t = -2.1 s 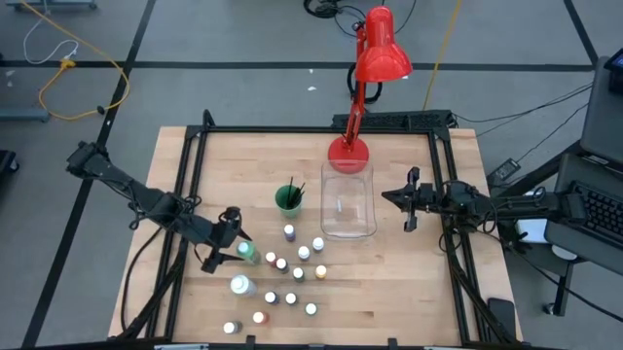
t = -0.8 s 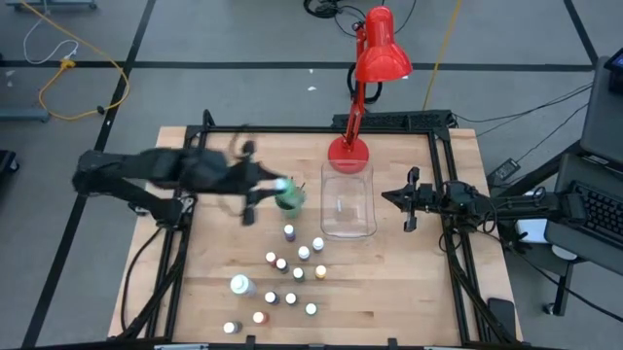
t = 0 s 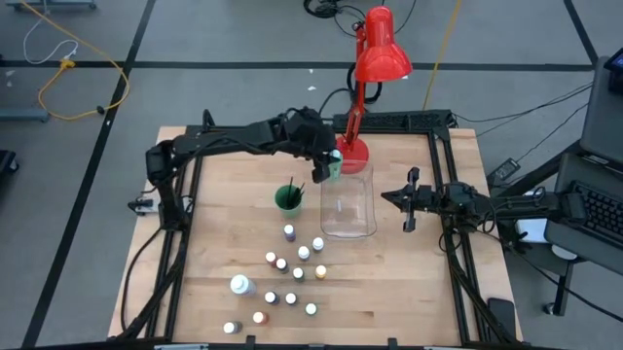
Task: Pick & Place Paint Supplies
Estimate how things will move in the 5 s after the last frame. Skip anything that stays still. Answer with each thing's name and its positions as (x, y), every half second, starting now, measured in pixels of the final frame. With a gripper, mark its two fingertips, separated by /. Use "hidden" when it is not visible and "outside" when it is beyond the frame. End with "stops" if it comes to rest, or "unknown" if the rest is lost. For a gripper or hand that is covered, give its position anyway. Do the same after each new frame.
robot's left gripper: (336, 151)/(337, 157) (339, 158)/(340, 163) (333, 160)/(335, 168) (330, 149)/(333, 167) (249, 166)/(252, 185) (240, 246)/(230, 263) (246, 266)/(235, 284) (247, 275)/(234, 292) (252, 283)/(240, 299) stops

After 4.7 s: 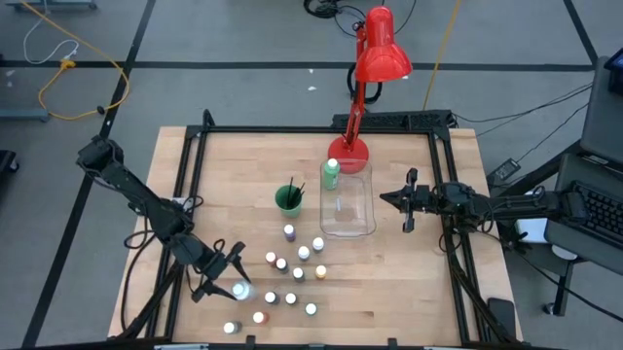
large white paint bottle: (244, 291) (249, 284) (263, 225) (308, 175) (346, 168) (358, 167) (355, 169) (352, 173) (349, 175) stops
robot's left gripper: (250, 284)/(237, 300) (248, 286)/(241, 295) (263, 239)/(260, 248) (300, 147)/(301, 155) (352, 149)/(353, 156) (361, 149)/(363, 155) (360, 153)/(362, 159) (357, 157)/(359, 163) (356, 157)/(358, 166) (320, 144)/(319, 157) (229, 213)/(224, 226)

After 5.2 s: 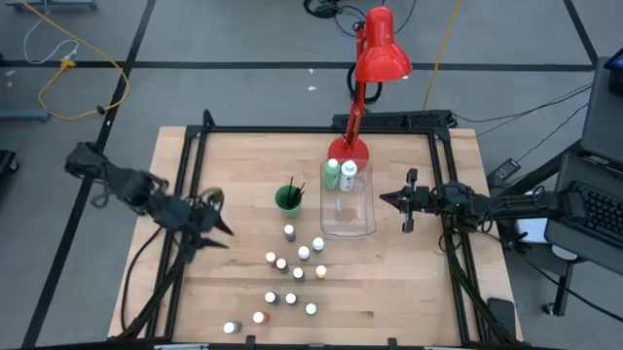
robot's left gripper: (234, 233)/(228, 245) (262, 238)/(260, 250) (265, 245)/(262, 256) (271, 247)/(269, 257) (272, 253)/(269, 264) (274, 251)/(269, 264) (277, 245)/(268, 266) (273, 254)/(262, 274) (273, 249)/(266, 266) (273, 247)/(268, 262) (273, 252)/(269, 260)

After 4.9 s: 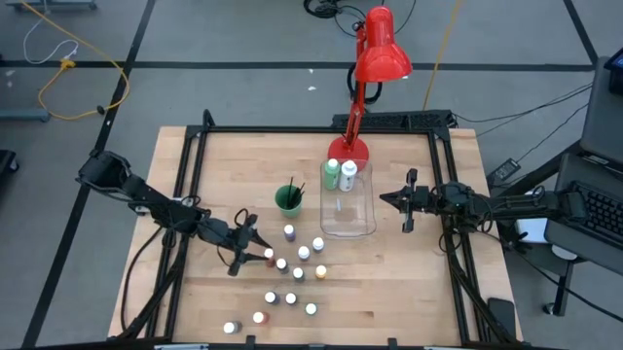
small red paint bottle: (270, 258) (283, 227) (296, 196) (332, 192) (343, 198) (342, 198) (339, 197) (335, 197) stops
robot's left gripper: (273, 249)/(269, 260) (274, 249)/(272, 255) (290, 192)/(290, 200) (337, 184)/(337, 191) (346, 188)/(346, 194) (346, 189)/(346, 194) (342, 189)/(343, 195) (340, 188)/(342, 197) (342, 181)/(344, 196) (279, 244)/(275, 250) (234, 300)/(234, 300)

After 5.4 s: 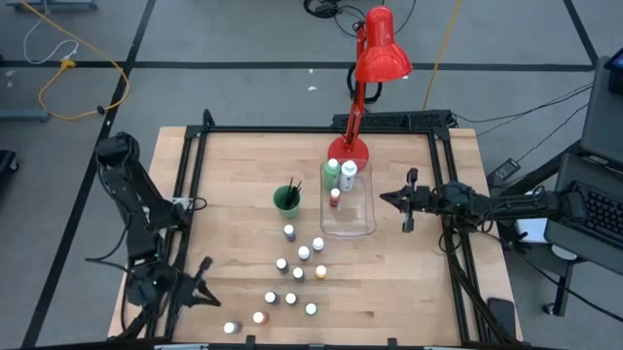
small gray paint bottle: (233, 328) (233, 328) (233, 328) (233, 327) (233, 325) (234, 324) (261, 236) (322, 217) (358, 204) stops
robot's left gripper: (221, 306)/(220, 307) (237, 308)/(230, 320) (241, 316)/(226, 336) (240, 324)/(225, 342) (242, 322)/(232, 335) (237, 325)/(231, 331) (260, 235)/(259, 244) (344, 194)/(344, 202) (364, 194)/(364, 201) (360, 191)/(361, 197) (359, 192)/(360, 198)

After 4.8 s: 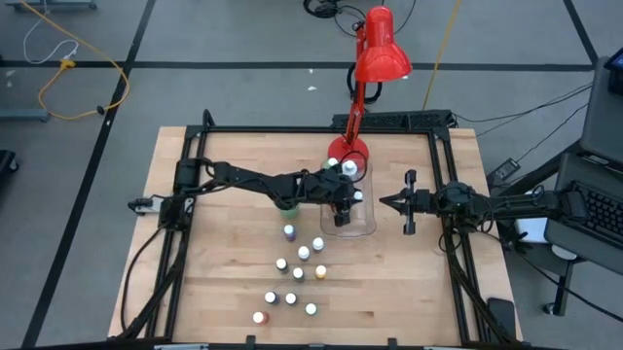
small purple paint bottle: (289, 233) (289, 233) (289, 233) (289, 233) (289, 233) (289, 233) (289, 233) (289, 233) (289, 233) (296, 234) (304, 231)
robot's left gripper: (359, 192)/(360, 198) (357, 190)/(359, 199) (357, 190)/(358, 199) (297, 200)/(296, 208) (258, 225)/(258, 225) (268, 225)/(265, 240) (287, 222)/(284, 241) (293, 221)/(290, 240) (295, 226)/(291, 241) (299, 231)/(297, 237) (319, 214)/(318, 222)

